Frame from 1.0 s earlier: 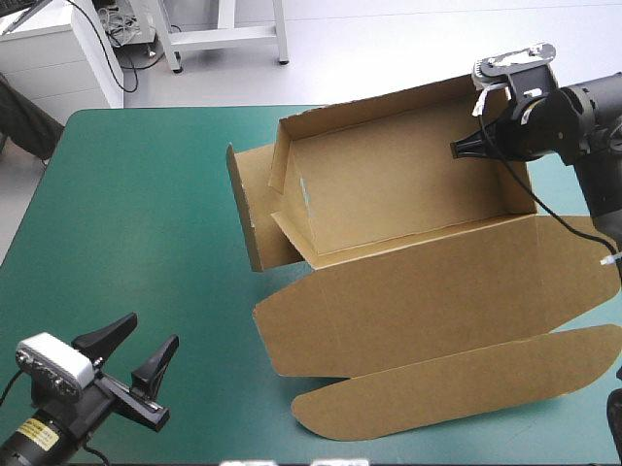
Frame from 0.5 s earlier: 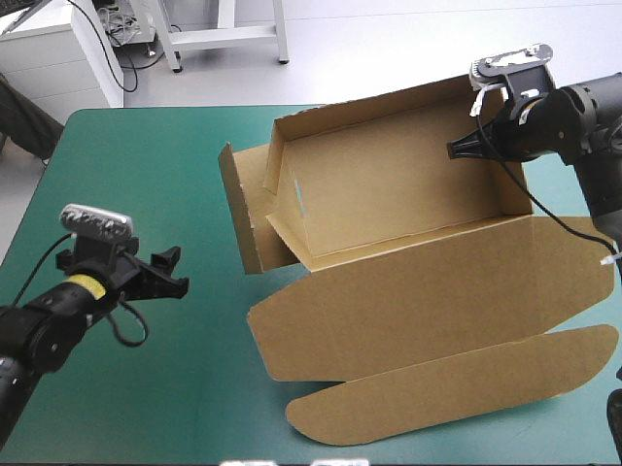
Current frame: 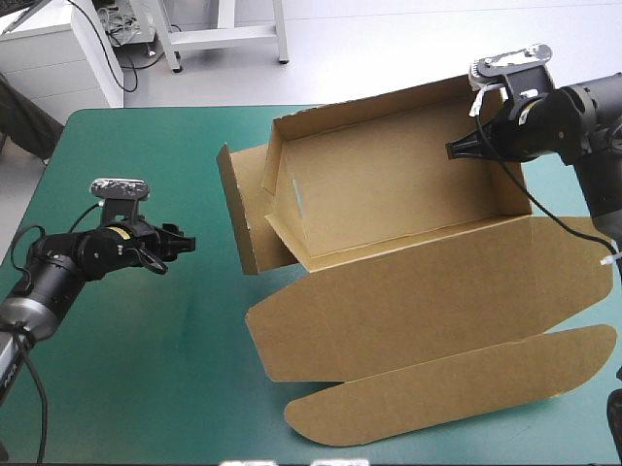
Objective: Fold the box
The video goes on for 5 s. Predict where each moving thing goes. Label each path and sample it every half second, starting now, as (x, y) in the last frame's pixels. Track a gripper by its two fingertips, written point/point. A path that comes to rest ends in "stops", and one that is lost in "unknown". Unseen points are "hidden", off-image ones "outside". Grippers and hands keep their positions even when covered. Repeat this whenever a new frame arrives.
brown cardboard box: (411, 266) (404, 267) (406, 267) (401, 269) (380, 272) (351, 284) (330, 297) (333, 309) (342, 305) stops
left gripper: (146, 223)/(176, 227) (230, 214)/(237, 220) (273, 207)/(275, 213) (275, 194)/(278, 203) (264, 185)/(269, 193) (242, 189)/(251, 194) (235, 198)/(246, 200) (244, 215)/(254, 216) (248, 211)/(258, 212) (245, 213)/(261, 215) (240, 211)/(268, 217)
right gripper: (492, 156)/(502, 154) (487, 157)/(497, 155) (484, 158)/(495, 156) (474, 161)/(485, 159) (450, 165)/(460, 163) (408, 174)/(419, 172) (395, 189)/(405, 188) (397, 209)/(407, 208) (404, 211)/(414, 210) (400, 208)/(416, 207) (396, 198)/(423, 194)

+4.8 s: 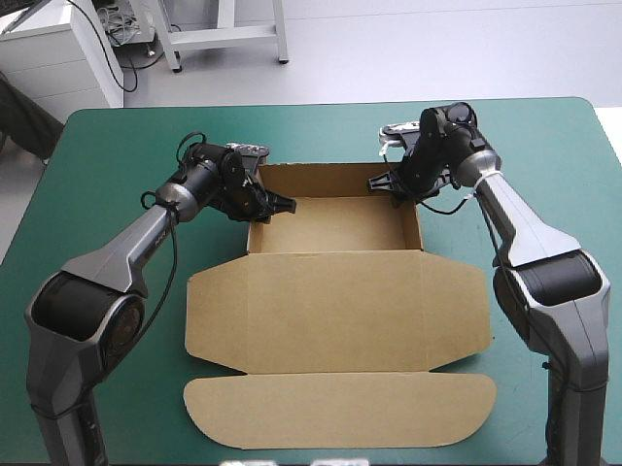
brown cardboard box: (338, 307) (342, 306) (342, 306) (342, 306) (374, 301) (482, 273) (530, 270) stops
left gripper: (241, 216)/(266, 221) (237, 203)/(270, 209) (219, 161)/(251, 165) (145, 212)/(178, 217) (124, 336)/(141, 335) (122, 367)/(130, 369) stops
right gripper: (395, 205)/(421, 202) (397, 186)/(426, 182) (405, 164)/(434, 161) (399, 190)/(423, 187) (425, 199)/(438, 197) (562, 190)/(572, 191) (616, 193)/(618, 195) outside outside outside (592, 292)/(600, 293)

